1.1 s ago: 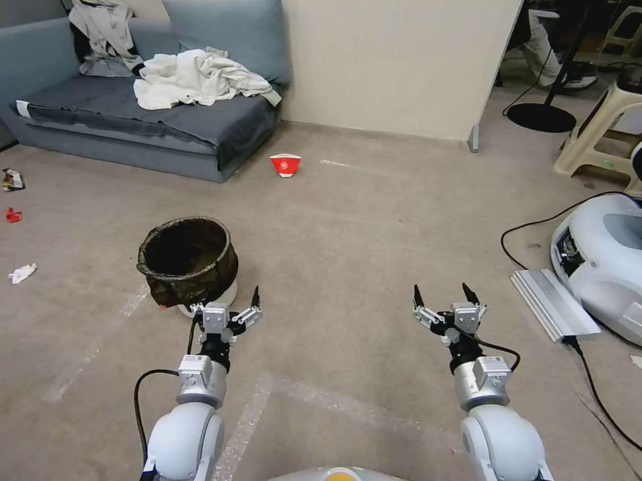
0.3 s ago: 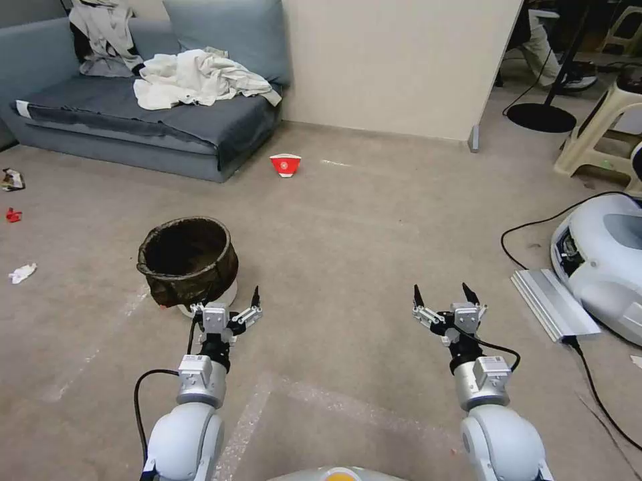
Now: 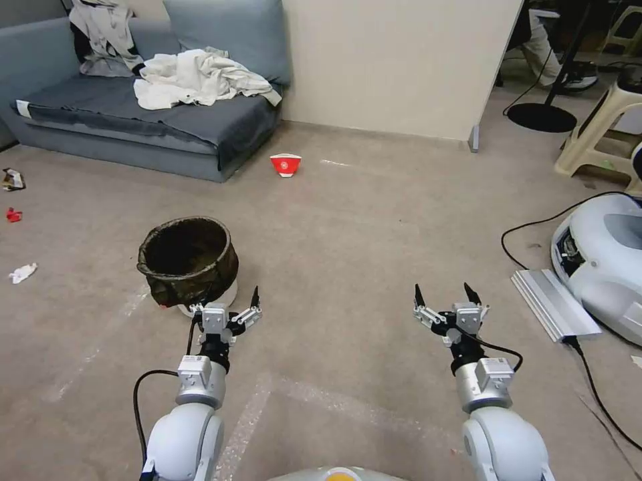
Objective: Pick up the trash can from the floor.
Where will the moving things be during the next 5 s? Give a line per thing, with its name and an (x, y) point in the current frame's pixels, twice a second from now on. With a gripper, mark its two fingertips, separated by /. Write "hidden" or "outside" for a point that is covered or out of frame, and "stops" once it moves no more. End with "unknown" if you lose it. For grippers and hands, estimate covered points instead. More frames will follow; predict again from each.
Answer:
trash can with black liner: (191, 267) (191, 267) (191, 267) (196, 265) (224, 258) (260, 250) (277, 247) (278, 247) (276, 258) (271, 283) (269, 301)
robot's left gripper: (212, 284)/(258, 286) (165, 269)/(223, 267) (141, 268)/(206, 266) stops
robot's right gripper: (466, 280)/(417, 281) (499, 271)/(440, 267) stops

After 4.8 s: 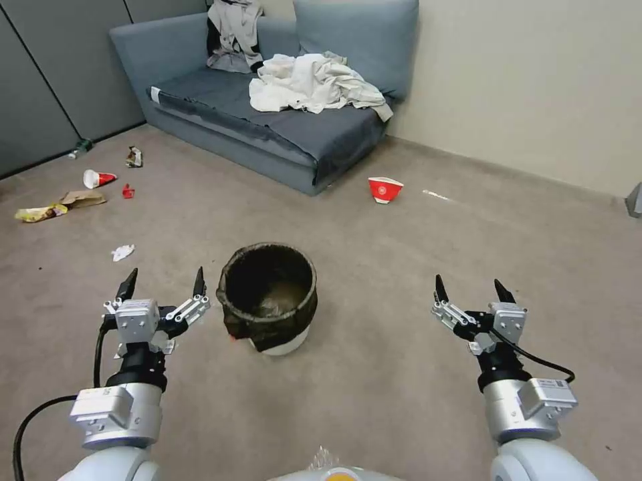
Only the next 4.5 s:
robot's left gripper: (137, 270)/(202, 268) (151, 269)/(209, 265) (180, 278)/(226, 274) (203, 298)/(243, 291) (210, 299)/(248, 292) (214, 305)/(244, 300) (224, 302)/(233, 300) (226, 294)/(227, 294) (230, 275)/(232, 275) (220, 278)/(221, 278)
robot's right gripper: (497, 276)/(439, 272) (497, 274)/(440, 269) (498, 281)/(442, 275) (488, 288)/(435, 282) (486, 293)/(433, 288) (483, 292)/(431, 287) (482, 290)/(430, 285) (479, 286)/(427, 282) (481, 278)/(429, 273) (489, 275)/(435, 269)

